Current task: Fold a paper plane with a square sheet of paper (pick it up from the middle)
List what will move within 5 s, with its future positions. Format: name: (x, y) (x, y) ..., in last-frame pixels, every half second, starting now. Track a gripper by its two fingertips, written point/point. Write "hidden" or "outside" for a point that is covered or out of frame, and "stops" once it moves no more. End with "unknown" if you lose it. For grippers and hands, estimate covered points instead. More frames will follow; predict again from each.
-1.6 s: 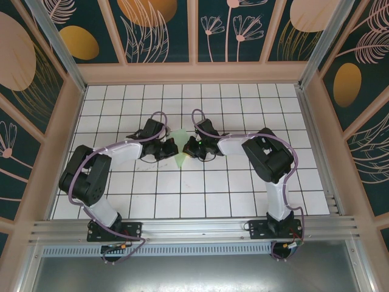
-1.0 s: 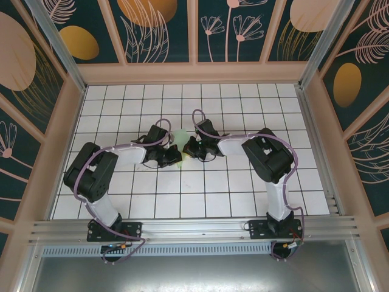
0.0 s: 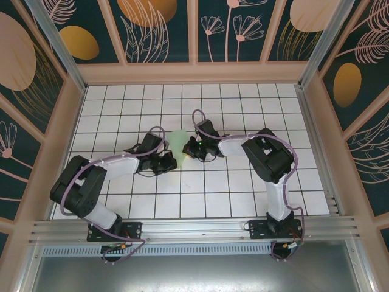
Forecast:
folded light green paper: (179, 145) (180, 145) (180, 145) (180, 145) (181, 145) (181, 145) (186, 148) (191, 151) (195, 153) stops
robot's left gripper: (177, 167)/(177, 167) (180, 163)/(180, 163) (180, 164)/(180, 164) (180, 164)/(180, 164) (180, 164)/(180, 164) (178, 164)/(178, 164) (164, 150)/(176, 146) (163, 143)/(180, 138) (174, 146)/(187, 144) (176, 159)/(188, 157) (181, 165)/(190, 162)
robot's right gripper: (184, 153)/(184, 153) (184, 153)/(184, 153) (183, 152)/(184, 152) (183, 155)/(184, 155) (190, 146)/(191, 146) (193, 140)/(193, 140) (183, 136)/(183, 137) (198, 145)/(198, 145) (200, 136)/(210, 141) (200, 148)/(209, 154) (200, 153)/(209, 161)

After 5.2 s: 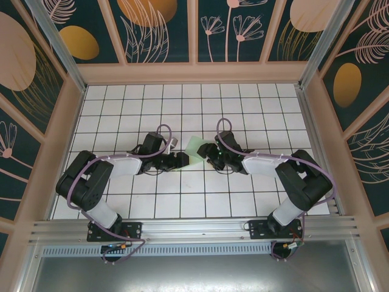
robot's left gripper: (182, 165)/(190, 163) (182, 161)/(189, 160) (186, 155)/(188, 155) (184, 152)/(185, 152) (184, 152)/(185, 152) (179, 152)/(184, 152) (173, 144)/(184, 144) (175, 150)/(185, 153) (180, 148)/(189, 152) (183, 154)/(192, 159) (185, 156)/(190, 159)
robot's right gripper: (199, 153)/(208, 160) (197, 153)/(205, 160) (200, 149)/(208, 157) (197, 152)/(204, 159) (194, 153)/(200, 158) (194, 154)/(197, 157) (195, 152)/(196, 153) (196, 151)/(196, 151) (193, 149)/(193, 149) stops

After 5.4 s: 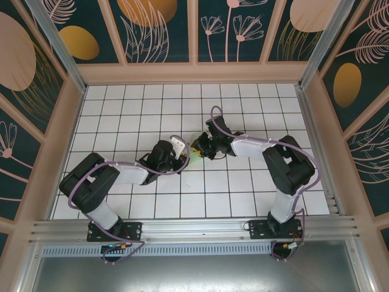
folded light green paper: (197, 148) (199, 149) (201, 150) (202, 152) (204, 154) stops
robot's left gripper: (186, 156)/(189, 158) (188, 158)/(190, 159) (188, 156)/(193, 160) (190, 159)/(192, 161) (193, 160)/(194, 161) (196, 161)/(197, 162) (198, 163)/(198, 163) (198, 164)/(199, 164) (197, 164)/(200, 165) (191, 155)/(198, 156) (192, 162)/(197, 162)
robot's right gripper: (192, 148)/(194, 151) (194, 148)/(197, 150) (196, 149)/(196, 149) (195, 146)/(200, 151) (202, 139)/(210, 146) (207, 150)/(214, 154) (204, 152)/(210, 155) (204, 154)/(209, 157) (203, 154)/(209, 157) stops

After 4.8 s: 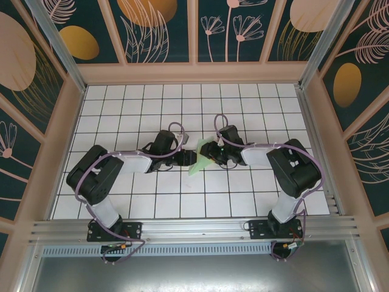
robot's left gripper: (191, 158)/(197, 158) (196, 161)/(199, 161) (197, 161)/(198, 161) (198, 160)/(199, 160) (199, 161)/(199, 161) (198, 162)/(201, 162) (197, 159)/(200, 159) (192, 155)/(196, 155) (196, 164)/(199, 163) (199, 161)/(201, 161) (198, 161)/(202, 161)

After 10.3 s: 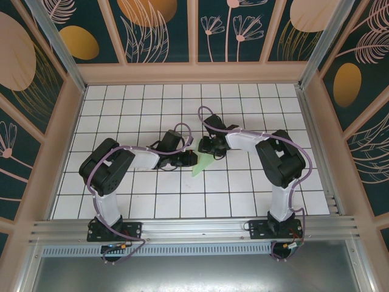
robot's right gripper: (203, 152)/(212, 154) (202, 151)/(212, 153) (202, 142)/(211, 145) (203, 151)/(203, 152) (203, 155)/(203, 155) (202, 155)/(202, 155) (204, 153)/(205, 153) (210, 142)/(210, 142) (204, 146)/(204, 146) (215, 132)/(215, 132) (203, 145)/(203, 145)

